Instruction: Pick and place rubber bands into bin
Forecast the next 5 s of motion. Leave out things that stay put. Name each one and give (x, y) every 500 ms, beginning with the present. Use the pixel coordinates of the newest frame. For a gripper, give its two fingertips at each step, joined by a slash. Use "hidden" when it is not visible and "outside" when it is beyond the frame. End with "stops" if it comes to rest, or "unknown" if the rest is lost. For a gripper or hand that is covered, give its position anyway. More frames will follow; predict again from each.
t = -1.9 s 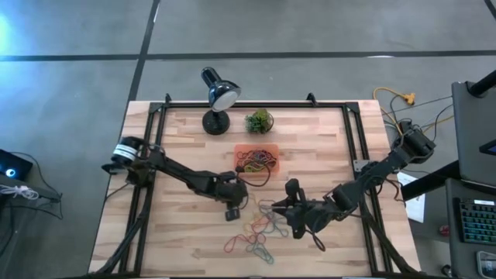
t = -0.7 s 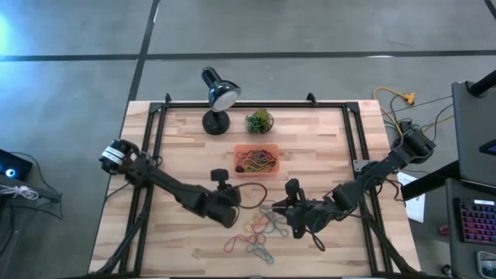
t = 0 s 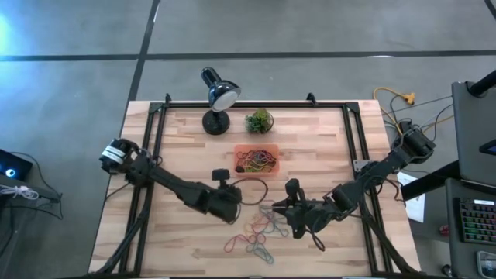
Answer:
yellow rubber band: (245, 199) (245, 199) (245, 199) (245, 199) (244, 198) (243, 197) (241, 195) (241, 183) (246, 164) (249, 161) (251, 161)
robot's left gripper: (238, 191)/(238, 191) (232, 184)/(233, 189) (237, 183)/(238, 189) (237, 187)/(238, 193) (237, 189)/(237, 192) (237, 190)/(237, 190) (236, 186)/(236, 186) (239, 171)/(239, 171) (243, 149)/(243, 149) (249, 147)/(249, 147) (249, 147)/(250, 151)

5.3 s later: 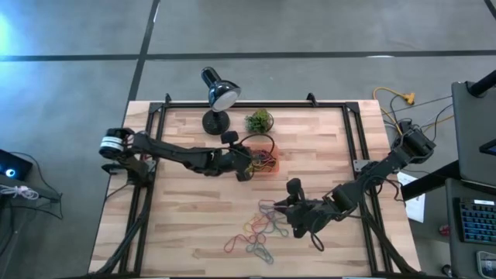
blue rubber band: (269, 212) (269, 212) (269, 212) (269, 212) (269, 212) (269, 212) (269, 212) (268, 211) (263, 195) (260, 164) (259, 156)
robot's left gripper: (249, 148)/(251, 152) (246, 192)/(246, 197) (241, 205)/(241, 210) (240, 203)/(239, 208) stops
robot's right gripper: (275, 207)/(275, 204) (277, 215)/(277, 212) (272, 221)/(271, 218) (270, 213)/(269, 211) (270, 215)/(270, 213) (270, 214)/(270, 212) (270, 212)/(270, 212) (267, 206)/(267, 206) (260, 183)/(260, 183) (259, 149)/(259, 149) (265, 145)/(265, 145)

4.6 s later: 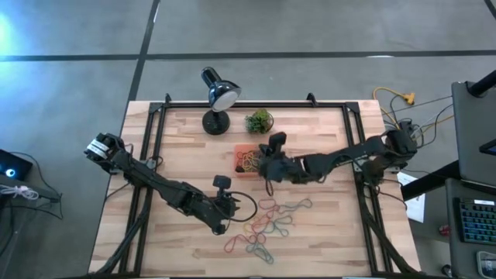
robot's left gripper: (240, 201)/(240, 206) (239, 201)/(239, 205) (239, 200)/(239, 205) (239, 201)/(239, 206) (251, 211)/(250, 216) (247, 229)/(245, 234) (239, 233)/(238, 238) (240, 232)/(239, 237) (238, 233)/(237, 237) (239, 236)/(239, 240) (234, 231)/(234, 231)
robot's right gripper: (260, 146)/(260, 146) (266, 146)/(266, 146) (265, 152)/(265, 150) (268, 162)/(269, 157) (270, 189)/(270, 185) (278, 209)/(277, 206) stops

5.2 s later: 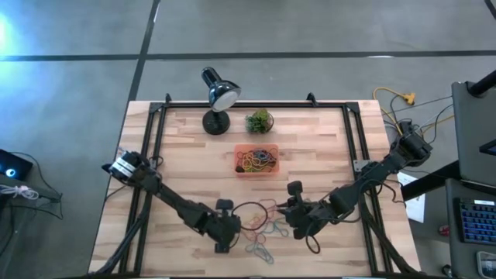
red rubber band: (239, 239) (241, 224) (247, 208) (255, 177) (262, 161) stops
yellow rubber band: (250, 230) (247, 223) stops
robot's left gripper: (234, 225)/(234, 225) (239, 209)/(239, 209) (245, 198)/(245, 198) (250, 163)/(250, 163) (260, 150)/(260, 150) (260, 149)/(260, 149) (260, 148)/(260, 151) (255, 164)/(256, 168) (247, 196)/(247, 200) stops

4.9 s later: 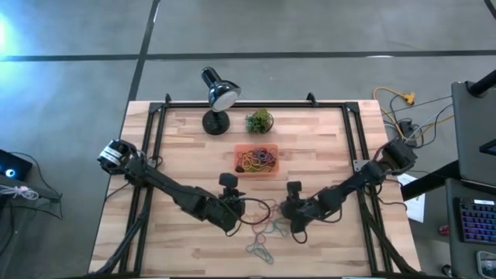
teal rubber band: (295, 206) (295, 206) (294, 207) (289, 207) (280, 200) (272, 180) (263, 158) stops
robot's left gripper: (245, 193)/(245, 197) (245, 193)/(245, 197) (245, 193)/(245, 197) (245, 193)/(245, 197) (245, 193)/(245, 197) (244, 193)/(243, 197) (238, 192)/(238, 196) (238, 192)/(238, 196) (239, 192)/(239, 196) (239, 193)/(239, 197) (244, 217)/(243, 222)
robot's right gripper: (282, 206)/(282, 204) (282, 207)/(282, 204) (282, 206)/(282, 206) (281, 203)/(281, 203) (280, 191)/(280, 191) (268, 168)/(268, 168) (264, 144)/(264, 144) (268, 146)/(268, 146) (267, 158)/(267, 158) (267, 159)/(268, 155) (270, 186)/(269, 181)

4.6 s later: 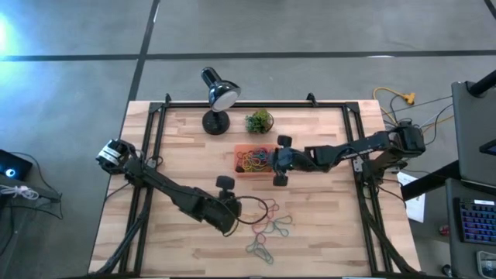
robot's left gripper: (239, 198)/(239, 202) (244, 218)/(243, 223) (244, 222)/(243, 226) (239, 228)/(238, 232) (233, 225)/(233, 229) (232, 216)/(232, 216) (237, 194)/(237, 194) (251, 173)/(251, 173) (253, 144)/(253, 144) (253, 152)/(253, 152) (249, 153)/(250, 158)
robot's right gripper: (267, 162)/(267, 157) (271, 194)/(271, 189) (276, 216)/(276, 212) stops

